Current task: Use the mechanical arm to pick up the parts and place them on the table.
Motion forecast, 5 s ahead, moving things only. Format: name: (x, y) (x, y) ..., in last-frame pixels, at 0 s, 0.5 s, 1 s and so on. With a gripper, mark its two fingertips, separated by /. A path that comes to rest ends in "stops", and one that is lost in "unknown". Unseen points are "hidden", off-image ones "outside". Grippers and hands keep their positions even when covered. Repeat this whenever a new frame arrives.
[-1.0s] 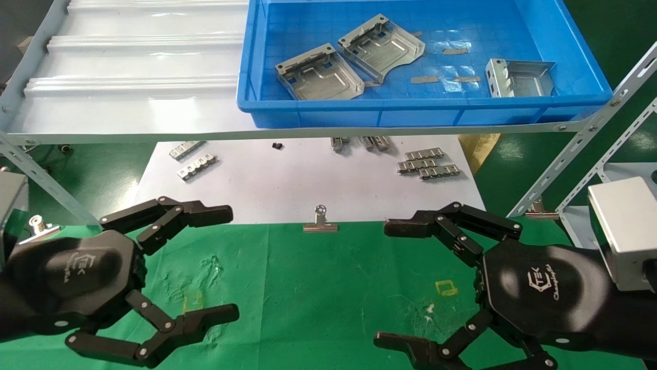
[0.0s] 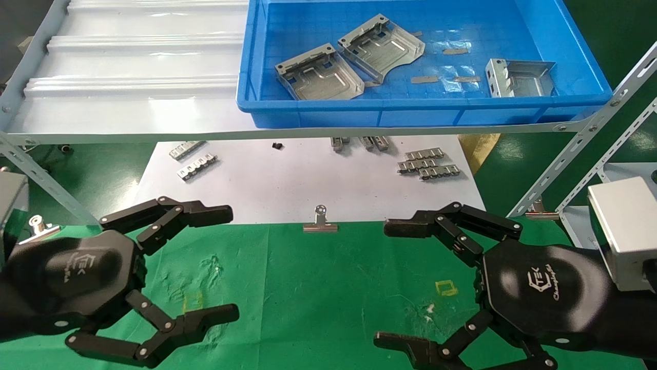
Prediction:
stamped metal bracket plate: (381, 47) (381, 47) (381, 47) (381, 47) (381, 47) (381, 47) (381, 47) (381, 46) (384, 41) (393, 35) (412, 60)
robot's left gripper: (234, 312)/(236, 218) (234, 312)/(236, 218) (234, 311)/(236, 218) (239, 305)/(239, 222) (249, 286)/(248, 235) (253, 269)/(253, 249) (254, 261)/(254, 256) (254, 261)/(254, 256) (254, 261)/(254, 256) (254, 261)/(254, 256) (253, 268)/(253, 249)
robot's right gripper: (388, 352)/(389, 258) (388, 352)/(389, 258) (388, 352)/(389, 258) (388, 352)/(389, 258) (375, 256)/(387, 184) (359, 71)/(390, 39) (364, 79)/(394, 51) (362, 77)/(387, 56) (365, 71)/(378, 60) (373, 64)/(377, 61) (379, 42)/(381, 40)

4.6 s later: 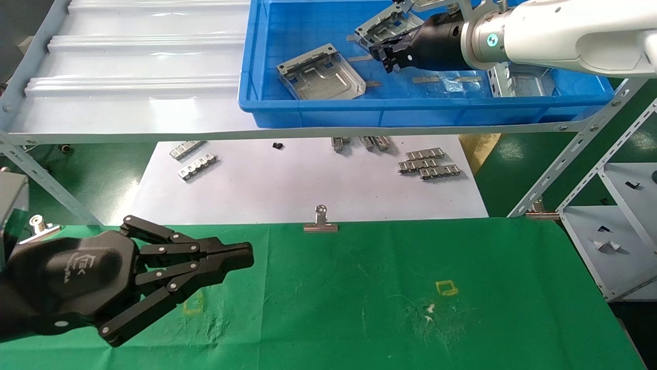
stamped metal bracket plate: (395, 34) (416, 66) (436, 99) (444, 189) (446, 268) (454, 274) stops
robot's left gripper: (254, 261)/(254, 256) (253, 271)/(252, 247) (246, 292)/(246, 231) (237, 308)/(238, 220) stops
robot's right gripper: (374, 61)/(377, 59) (385, 43)/(386, 41) (436, 116)/(436, 112) (448, 282)/(448, 279) (462, 305)/(462, 303) (468, 315)/(467, 312) (472, 306)/(471, 303) (460, 307)/(455, 290) (458, 315)/(448, 278) (423, 324)/(415, 272) (390, 325)/(388, 266)

